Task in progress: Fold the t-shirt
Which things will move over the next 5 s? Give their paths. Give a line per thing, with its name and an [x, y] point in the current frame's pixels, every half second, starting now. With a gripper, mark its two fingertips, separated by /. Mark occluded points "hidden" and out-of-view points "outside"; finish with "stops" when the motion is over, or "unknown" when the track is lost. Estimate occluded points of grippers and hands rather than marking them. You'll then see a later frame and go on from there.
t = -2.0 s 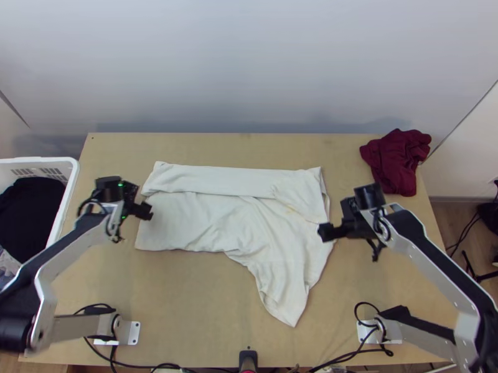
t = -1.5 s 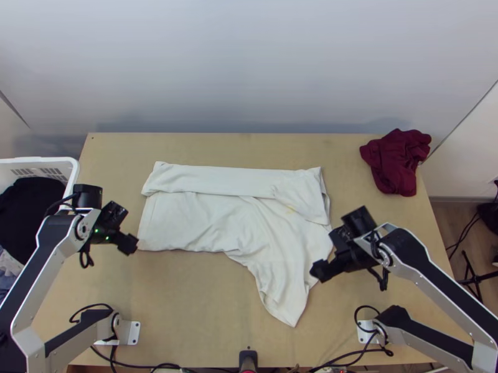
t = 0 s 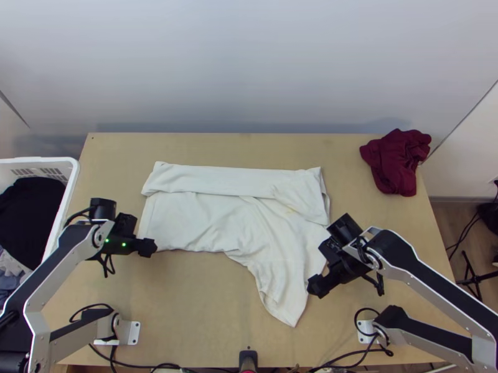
white t-shirt: [249, 221] [249, 221] [249, 221] [249, 220] [248, 214] [245, 201] [244, 195] stops
robot's left gripper: [142, 246]/[159, 250] [156, 246]/[156, 246] [156, 242]/[156, 242] [157, 238]/[157, 238] [147, 220]/[147, 220] [139, 186]/[139, 186] [137, 160]/[137, 160] [141, 162]/[141, 162] [143, 167]/[152, 164] [127, 172]/[148, 165] [140, 183]/[159, 174]
robot's right gripper: [306, 291]/[328, 277] [301, 308]/[320, 290] [293, 323]/[310, 302] [295, 307]/[296, 305] [304, 257]/[304, 257] [323, 197]/[323, 197] [330, 169]/[330, 169] [335, 168]/[335, 168] [333, 173]/[335, 173] [333, 165]/[357, 163] [333, 177]/[358, 173]

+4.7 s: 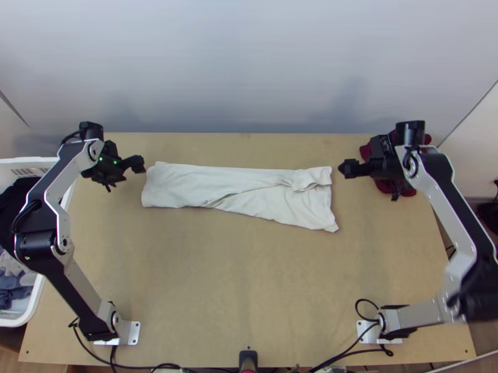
white t-shirt: [245, 194] [245, 194] [245, 194] [249, 193] [253, 192] [259, 192] [268, 192] [279, 193] [289, 195] [294, 196] [294, 196]
robot's left gripper: [127, 178]/[148, 171] [148, 184]/[166, 174] [160, 183]/[176, 174] [182, 184]/[182, 183] [184, 168]/[185, 168] [196, 165]/[197, 165] [224, 166]/[224, 166] [255, 170]/[255, 170] [298, 178]/[298, 178] [316, 181]/[328, 188] [322, 175]/[344, 183]
robot's right gripper: [337, 168]/[362, 165] [332, 182]/[358, 179] [329, 191]/[355, 188] [326, 198]/[351, 194] [327, 207]/[352, 204] [325, 217]/[350, 213] [326, 221]/[351, 218] [326, 223]/[350, 221] [328, 227]/[352, 227] [328, 231]/[352, 232] [326, 234]/[350, 234]

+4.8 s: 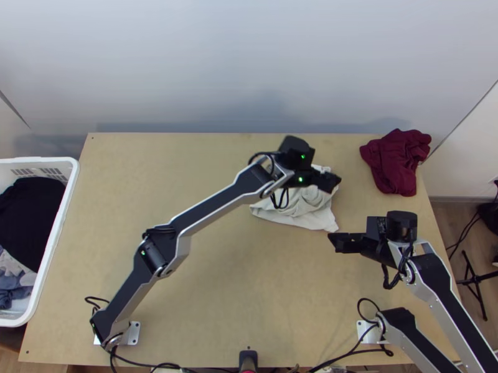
white t-shirt: [294, 196] [294, 196] [294, 196] [297, 196] [298, 196] [298, 197] [295, 196] [291, 195] [313, 180] [353, 154] [388, 137]
robot's left gripper: [324, 176]/[346, 185] [301, 177]/[321, 186] [301, 194]/[301, 194] [326, 192]/[326, 192] [354, 204]/[354, 204] [310, 161]/[332, 176] [270, 133]/[295, 148] [247, 124]/[274, 138] [234, 121]/[261, 134] [209, 127]/[236, 137] [189, 135]/[216, 144]
robot's right gripper: [327, 234]/[351, 234] [325, 228]/[349, 229] [327, 225]/[350, 226] [333, 232]/[357, 233] [335, 237]/[359, 238] [330, 227]/[349, 233] [323, 204]/[339, 215] [300, 196]/[318, 205] [312, 197]/[315, 197] [350, 152]/[353, 152] [400, 121]/[403, 121]

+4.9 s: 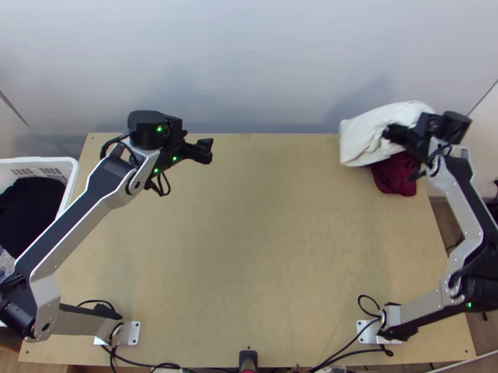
white t-shirt: [384, 134] [402, 149] [410, 159] [405, 159] [400, 159] [400, 163] [400, 168] stops
robot's left gripper: [190, 132]/[218, 142] [185, 138]/[213, 147] [185, 140]/[213, 149] [186, 142]/[213, 152] [182, 147]/[209, 157] [181, 148]/[208, 158] [174, 151]/[202, 160] [137, 154]/[167, 158] [105, 191]/[134, 190] [94, 198]/[125, 200] [101, 217]/[131, 219]
robot's right gripper: [391, 123]/[395, 124] [423, 146]/[426, 148] [426, 179]/[429, 180] [422, 146]/[425, 147] [420, 163]/[423, 165] [394, 183]/[408, 193] [397, 173]/[421, 186] [373, 188]/[403, 192] [376, 204]/[408, 206] [369, 211]/[406, 207] [361, 220]/[395, 216]

